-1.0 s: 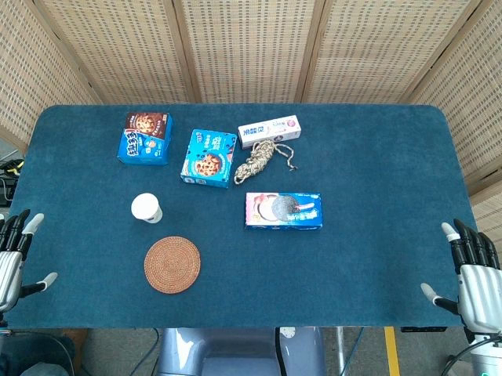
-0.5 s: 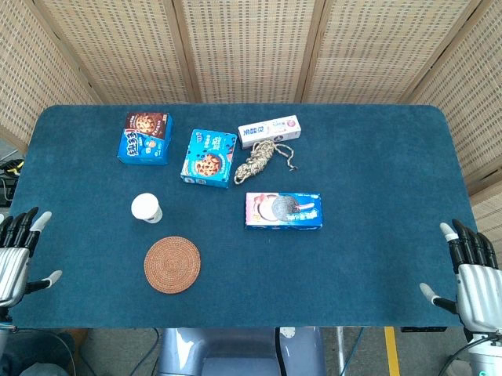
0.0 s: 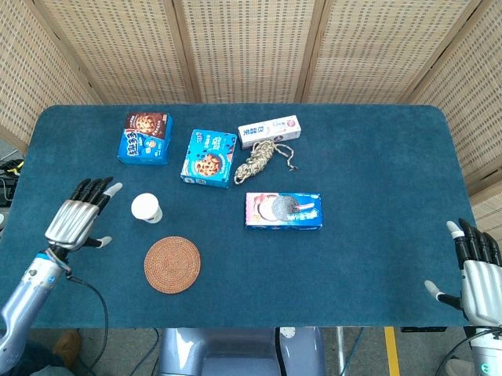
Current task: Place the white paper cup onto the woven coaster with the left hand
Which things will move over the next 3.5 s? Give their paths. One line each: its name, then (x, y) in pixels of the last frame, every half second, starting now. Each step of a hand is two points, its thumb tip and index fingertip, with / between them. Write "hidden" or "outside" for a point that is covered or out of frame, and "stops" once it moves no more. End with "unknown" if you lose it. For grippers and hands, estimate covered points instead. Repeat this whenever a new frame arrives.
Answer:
white paper cup: (147, 208) (147, 209) (149, 209) (144, 206) (157, 248) (169, 259) stops
left robot hand: (110, 239)/(121, 185) (136, 229)/(150, 183) (149, 222)/(160, 187) (147, 216)/(154, 186) (156, 261)/(173, 230) (166, 273)/(187, 242) (166, 275)/(190, 241) (163, 274)/(195, 232)

